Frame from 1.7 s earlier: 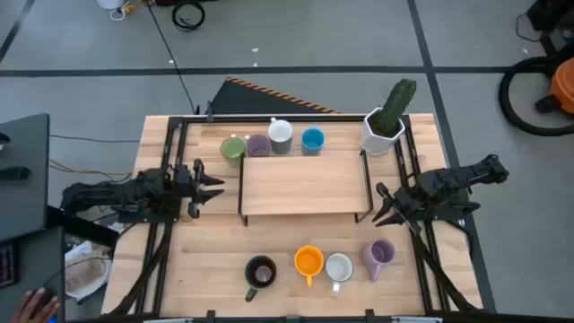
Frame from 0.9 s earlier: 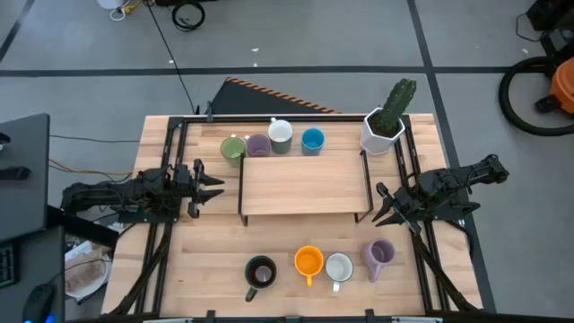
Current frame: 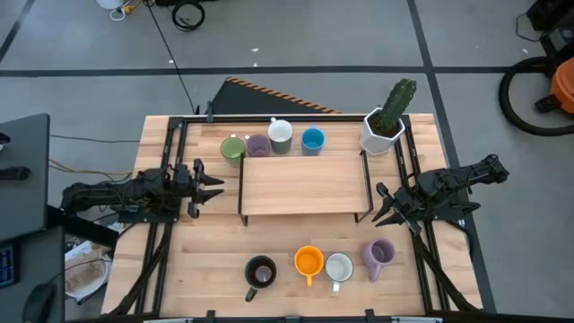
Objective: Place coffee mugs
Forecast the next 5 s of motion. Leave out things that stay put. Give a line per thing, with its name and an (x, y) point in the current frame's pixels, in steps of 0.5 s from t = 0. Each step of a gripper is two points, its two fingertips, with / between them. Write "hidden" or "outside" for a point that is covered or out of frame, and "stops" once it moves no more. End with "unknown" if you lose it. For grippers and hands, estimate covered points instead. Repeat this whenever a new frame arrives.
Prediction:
light green mug: (233, 151) (233, 151) (233, 151) (233, 151) (233, 151) (233, 151) (233, 151) (233, 151) (233, 151) (228, 147) (225, 137)
robot's left gripper: (225, 183)/(225, 190) (219, 176)/(218, 184) (220, 164)/(221, 170) (222, 157)/(226, 162) (222, 161)/(225, 166) (224, 158)/(224, 166) (228, 147)/(226, 160) (231, 152)/(230, 163) (233, 155)/(231, 165) (230, 157)/(229, 161) (225, 152)/(225, 153)
robot's right gripper: (375, 225)/(373, 221) (369, 208)/(368, 204) (378, 195)/(377, 191) (388, 176)/(387, 172) (378, 174)/(377, 170) (375, 175)/(374, 171) stops

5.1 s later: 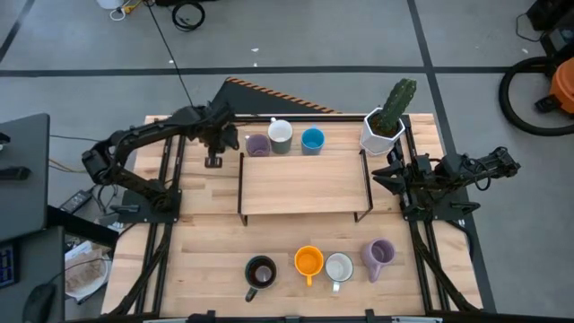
light green mug: (224, 135) (246, 123) (283, 132) (317, 152) (309, 158) (306, 162) (307, 168) (309, 172) (312, 173) (315, 173) (320, 169)
robot's left gripper: (224, 147)/(224, 148) (236, 129)/(236, 130) (294, 146)/(294, 147) (315, 164)/(314, 165) (307, 172)/(306, 174) (303, 176)/(303, 177) (304, 178)/(304, 179) (309, 181)/(307, 185) (313, 179)/(311, 188) (324, 177)/(320, 187) (327, 173)/(324, 183)

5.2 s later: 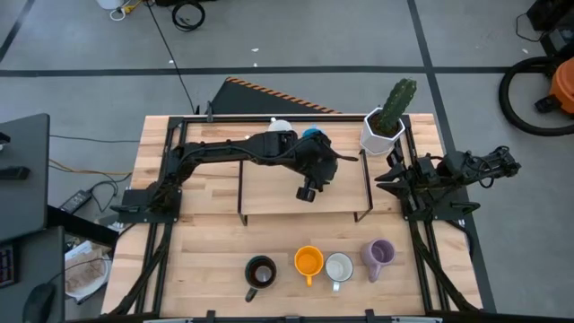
light green mug: (322, 168) (332, 165) (332, 165) (332, 165) (332, 165) (332, 165) (332, 165) (332, 165) (332, 165) (334, 165) (338, 165)
robot's left gripper: (332, 172)/(329, 182) (342, 170)/(339, 181) (342, 165)/(339, 176) (316, 161)/(314, 172) (302, 163)/(301, 169) (303, 160)/(304, 174) (309, 162)/(310, 182) (311, 158)/(314, 178) (313, 160)/(317, 181) (318, 161)/(322, 181) (325, 162)/(329, 182)

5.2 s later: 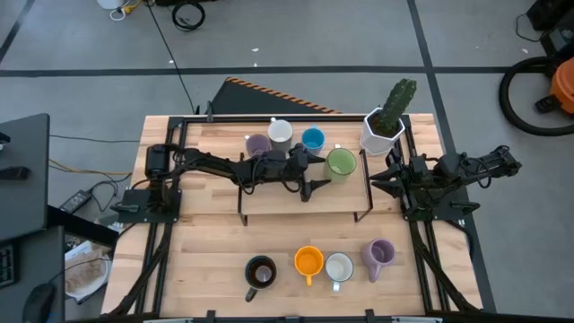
light green mug: (339, 165) (342, 166) (345, 167) (345, 167) (345, 167) (346, 167) (348, 164) (348, 162) (348, 160) stops
robot's left gripper: (327, 161)/(331, 181) (327, 163)/(331, 182) (334, 163)/(338, 183) (334, 165)/(338, 184) (334, 165)/(338, 185) (335, 165)/(338, 184) (337, 163)/(340, 183) (338, 159)/(341, 179) (339, 153)/(341, 173) stops
robot's right gripper: (370, 182)/(369, 178) (371, 182)/(369, 178) (371, 182)/(370, 178) (363, 180)/(362, 177) (359, 176)/(359, 172) (365, 183)/(366, 179) (365, 173)/(366, 169) (362, 169)/(363, 165) (362, 166)/(363, 163) (362, 168)/(363, 164) (366, 165)/(367, 162)

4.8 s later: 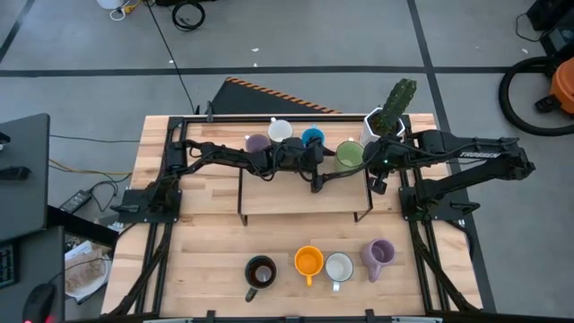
robot's left gripper: (338, 154)/(341, 174) (339, 154)/(342, 174) (338, 150)/(342, 170) (340, 156)/(343, 176) (331, 151)/(333, 171) (296, 135)/(301, 153) (283, 126)/(290, 141) (281, 130)/(286, 144) (283, 133)/(285, 148) (282, 136)/(283, 151) (282, 140)/(283, 147)
robot's right gripper: (365, 166)/(366, 163) (366, 165)/(367, 162) (367, 166)/(368, 162) (369, 171)/(370, 168) (367, 180)/(368, 176) (358, 192)/(358, 188) stops

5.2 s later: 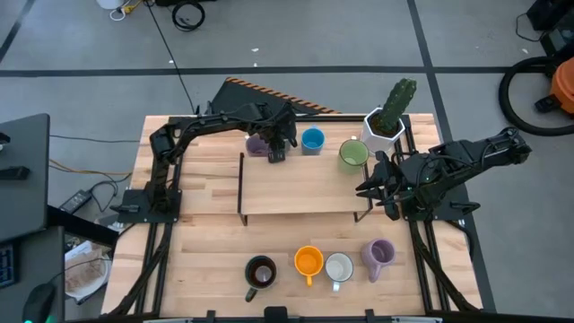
gray-blue mug with white interior: (280, 135) (287, 133) (295, 130) (302, 130) (307, 145) (312, 156) (317, 158) (322, 158) stops
robot's left gripper: (282, 142)/(282, 146) (285, 138)/(285, 139) (293, 126)/(293, 128) (303, 139)/(303, 140) (309, 157)/(308, 159) (310, 161)/(310, 162) (315, 163)/(315, 165) (319, 164)/(319, 166) (320, 166)/(319, 167) (318, 166)/(318, 170) (322, 162)/(320, 172)

